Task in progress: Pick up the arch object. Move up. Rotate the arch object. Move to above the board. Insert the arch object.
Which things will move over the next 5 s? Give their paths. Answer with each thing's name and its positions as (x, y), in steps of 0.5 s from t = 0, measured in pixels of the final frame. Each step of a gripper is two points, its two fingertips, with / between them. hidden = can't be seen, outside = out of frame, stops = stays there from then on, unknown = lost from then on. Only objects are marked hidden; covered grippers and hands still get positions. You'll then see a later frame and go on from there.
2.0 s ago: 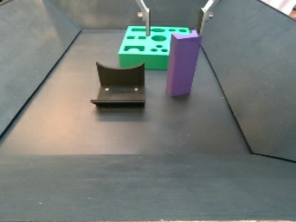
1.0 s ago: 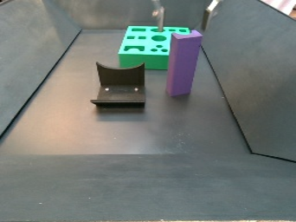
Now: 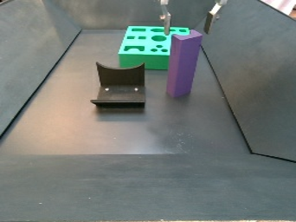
purple arch block: (184, 64) (184, 64) (183, 64) (182, 65) (181, 64) (182, 55) (186, 40) (189, 28) stops
gripper: (168, 34)/(203, 33) (166, 44)/(198, 41) (172, 49)/(191, 46) (175, 48)/(189, 46) (174, 48)/(188, 45) (171, 44)/(185, 41) (177, 21)/(192, 20) outside outside/(203, 0) stops

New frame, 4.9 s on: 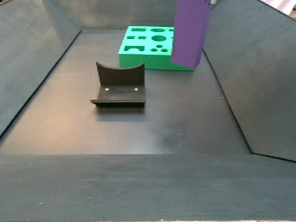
purple arch block: (191, 27) (191, 28) (191, 28) (191, 28) (190, 28) (190, 28) (190, 27) (190, 27) (189, 41) (187, 55) (186, 62)
gripper: outside/(203, 2) outside/(202, 2) outside/(199, 3) outside/(196, 3) outside/(193, 2) outside/(190, 2) outside/(187, 1) (202, 0)/(185, 1) (204, 1)/(185, 1) (198, 32)/(181, 32) (194, 46)/(178, 46)

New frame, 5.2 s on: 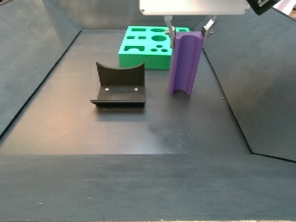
gripper: (194, 46)/(178, 46) (194, 46)/(178, 46) (204, 43)/(168, 43) (211, 20)/(171, 19) (209, 19)/(174, 23) (204, 17)/(179, 25) (198, 16)/(185, 27) (192, 15)/(193, 28) (186, 15)/(200, 28) (180, 15)/(207, 27) (175, 16)/(211, 26)

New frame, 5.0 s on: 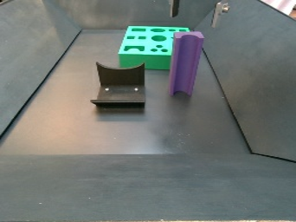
purple arch block: (185, 63) (185, 63) (185, 63) (185, 63) (187, 63) (191, 54) (200, 32) (207, 9) (202, 0) hidden hidden
gripper: (175, 16)/(211, 26) (173, 18)/(213, 24) (172, 20)/(213, 22) (172, 33)/(211, 33) (170, 53)/(206, 53) (184, 44)/(200, 44) (191, 19)/(209, 19) outside outside outside outside

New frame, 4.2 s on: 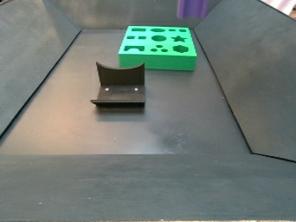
purple arch block: (197, 0) hidden hidden hidden hidden hidden (158, 0) (152, 3) (143, 8) (138, 11) (133, 14)

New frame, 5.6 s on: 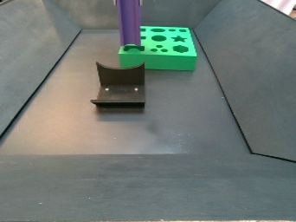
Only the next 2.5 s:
purple arch block: (129, 18) (134, 21) (132, 22) (132, 26) (132, 32) (133, 37)
gripper: (121, 4)/(135, 4) (126, 7)/(140, 7) (122, 7)/(136, 7) (125, 10)/(138, 9) (127, 18)/(139, 18) (126, 30)/(138, 30)

